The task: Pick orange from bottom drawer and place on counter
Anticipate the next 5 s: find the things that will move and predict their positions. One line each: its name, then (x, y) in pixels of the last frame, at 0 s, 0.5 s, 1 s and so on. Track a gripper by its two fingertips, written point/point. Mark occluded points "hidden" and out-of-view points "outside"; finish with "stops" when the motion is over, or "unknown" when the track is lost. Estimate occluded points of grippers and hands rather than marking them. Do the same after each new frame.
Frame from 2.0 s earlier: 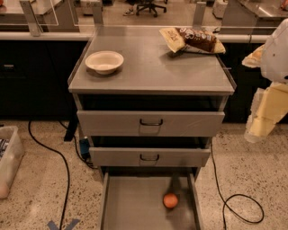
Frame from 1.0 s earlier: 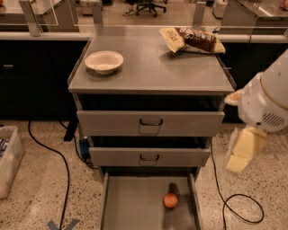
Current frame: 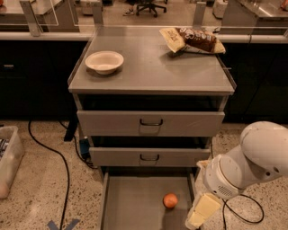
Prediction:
robot gripper: (189, 226)/(198, 164) (187, 227)/(196, 165) (183, 224)/(197, 167) (178, 219)/(199, 170) (174, 215)/(201, 172) (173, 217)/(199, 176) (172, 220)/(196, 180) (171, 221)/(192, 183) (170, 223)/(191, 188) (170, 225)/(191, 193) (165, 222)/(186, 193)

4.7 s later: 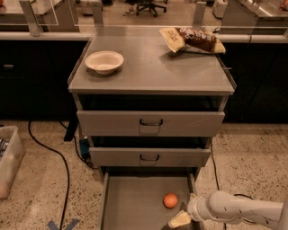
robot gripper: (170, 226)/(191, 195) (163, 221)/(184, 192) (156, 216)/(177, 190) (154, 214)/(175, 190) (156, 210)/(177, 188) (156, 211)/(177, 189) (157, 210)/(175, 190) (160, 206)/(169, 195) (160, 206)/(169, 195) (161, 205)/(169, 194) (162, 202)/(170, 190)

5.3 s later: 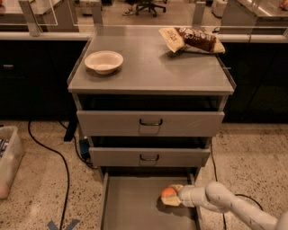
orange: (169, 195) (170, 192) (172, 182) (174, 168) (176, 154) (177, 150) (177, 147) (178, 135) (180, 122) (184, 114) (193, 117)
robot gripper: (162, 200)/(170, 186) (163, 198)/(170, 183) (165, 188)/(172, 172) (167, 174)/(174, 158) (169, 160)/(176, 144) (170, 157)/(176, 140) (170, 154)/(176, 137) (171, 142)/(176, 125) (172, 129)/(178, 112) (176, 121)/(182, 103) (185, 125)/(189, 104)

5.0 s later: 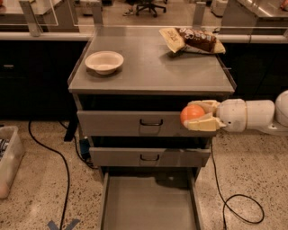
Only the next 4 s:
orange: (193, 117) (198, 98) (193, 79) (182, 59) (171, 50) (164, 61) (162, 66) stops
robot gripper: (185, 125)/(189, 104) (190, 106)/(196, 85) (184, 87)/(190, 66) (174, 67)/(179, 47) (163, 57)/(169, 38) (157, 70)/(162, 50) (155, 75)/(160, 54) stops

